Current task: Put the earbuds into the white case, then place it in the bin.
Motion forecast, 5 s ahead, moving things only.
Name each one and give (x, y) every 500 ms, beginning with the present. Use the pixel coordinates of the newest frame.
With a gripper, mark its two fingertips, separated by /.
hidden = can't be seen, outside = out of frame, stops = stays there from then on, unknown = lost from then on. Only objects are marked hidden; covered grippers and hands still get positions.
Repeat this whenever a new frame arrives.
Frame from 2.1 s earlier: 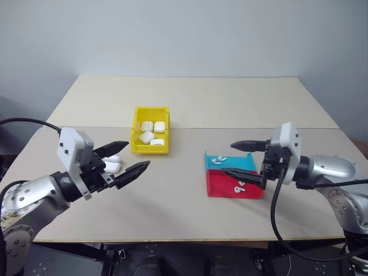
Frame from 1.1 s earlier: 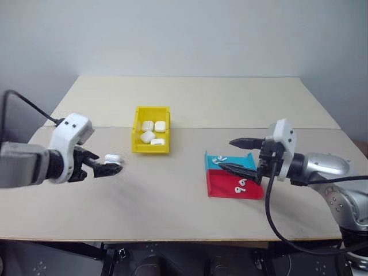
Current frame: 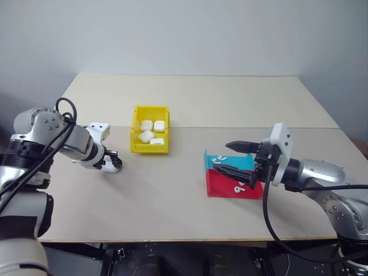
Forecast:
white earbud charging case: (112, 163) (112, 163) (112, 164) (122, 140) (141, 120) (167, 173) (159, 194) stops
left gripper: (102, 163)/(120, 167) (104, 166)/(124, 168) (105, 166)/(122, 167) (116, 140)/(133, 145) (138, 117)/(153, 128) (167, 164)/(169, 186) (157, 184)/(156, 206) (152, 181)/(150, 204) (154, 182)/(152, 206) stops
right gripper: (225, 145)/(213, 166) (226, 144)/(213, 165) (226, 145)/(213, 166) (227, 146)/(214, 167) (228, 146)/(214, 168) (228, 147)/(214, 169) (227, 149)/(213, 172) (224, 150)/(210, 173) (222, 151)/(209, 174) (222, 159)/(211, 185) (223, 171)/(215, 200)

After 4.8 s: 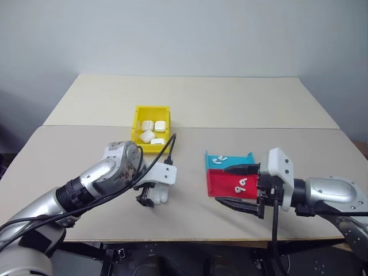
white earbud charging case: (159, 194) (158, 193) (165, 145) (187, 151) (188, 159) (190, 158) (188, 159) (187, 159) (190, 153) (194, 148) (196, 148)
white earbud: (239, 190) (239, 190) (239, 190) (239, 190) (239, 190) (239, 190) (237, 187) (225, 171) (222, 128) (211, 122) (201, 132)
left gripper: (155, 185)/(154, 206) (154, 185)/(153, 204) (162, 140)/(171, 159) (183, 144)/(195, 169) (184, 151)/(196, 178) (186, 150)/(199, 177) (185, 152)/(198, 178) (184, 151)/(196, 180) (186, 145)/(199, 174) (190, 141)/(203, 169) (192, 142)/(205, 168)
right gripper: (223, 170)/(214, 198) (224, 173)/(217, 202) (236, 164)/(231, 192) (240, 173)/(237, 193) (239, 182)/(239, 199) (238, 184)/(240, 196) (235, 183)/(237, 192) (224, 167)/(224, 176) (221, 123)/(219, 131) (209, 118)/(206, 126) (199, 128)/(196, 136)

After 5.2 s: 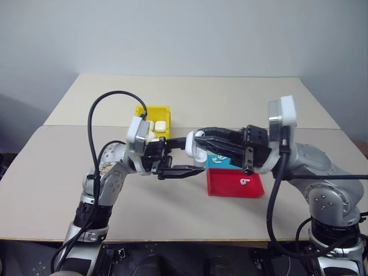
white earbud charging case: (196, 148) (194, 147) (185, 142) (172, 139) (169, 138) (168, 138) (168, 139) (168, 141) (169, 139) (178, 130) (190, 126)
white earbud: (199, 135) (199, 138) (189, 135) (176, 132) (172, 131) (171, 130) (172, 132) (172, 134) (172, 132) (181, 124) (193, 120)
white earbud: (216, 162) (216, 162) (215, 161) (214, 160) hidden hidden hidden hidden hidden (214, 115) (200, 118)
left gripper: (193, 142)/(205, 168) (191, 141)/(203, 167) (181, 136)/(195, 161) (168, 134)/(184, 157) (165, 133)/(181, 156) (164, 134)/(180, 156) (164, 135)/(181, 157) (164, 136)/(180, 159) (164, 135)/(181, 158) (174, 128)/(189, 149) (186, 124)/(200, 145)
right gripper: (197, 131)/(194, 139) (204, 125)/(199, 138) (222, 110)/(217, 129) (212, 140)/(215, 156) (208, 150)/(212, 162) (207, 155)/(210, 164) (209, 156)/(210, 163) (211, 158)/(211, 163) (216, 140)/(215, 145) (214, 109)/(211, 115) (201, 112)/(197, 119)

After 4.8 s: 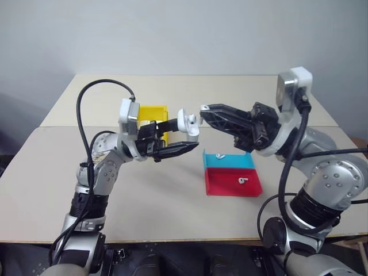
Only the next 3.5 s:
white earbud charging case: (189, 124) (191, 128) (191, 127) (201, 141) (183, 126) (165, 111) (154, 115) (151, 122)
white earbud: (192, 118) (195, 122) (195, 121) (204, 137) hidden hidden hidden hidden
white earbud: (203, 112) (195, 126) (195, 131) (205, 145) hidden hidden hidden hidden
left gripper: (185, 122)/(199, 143) (187, 126)/(201, 147) (187, 125)/(201, 146) (198, 137)/(206, 159) (178, 124)/(190, 139) (157, 110)/(174, 120) (146, 113)/(164, 117) (141, 117)/(162, 117)
right gripper: (204, 106)/(200, 113) (196, 120)/(193, 127) (205, 123)/(198, 140) (208, 124)/(208, 126) (212, 128)/(211, 130) (215, 133)/(215, 135) stops

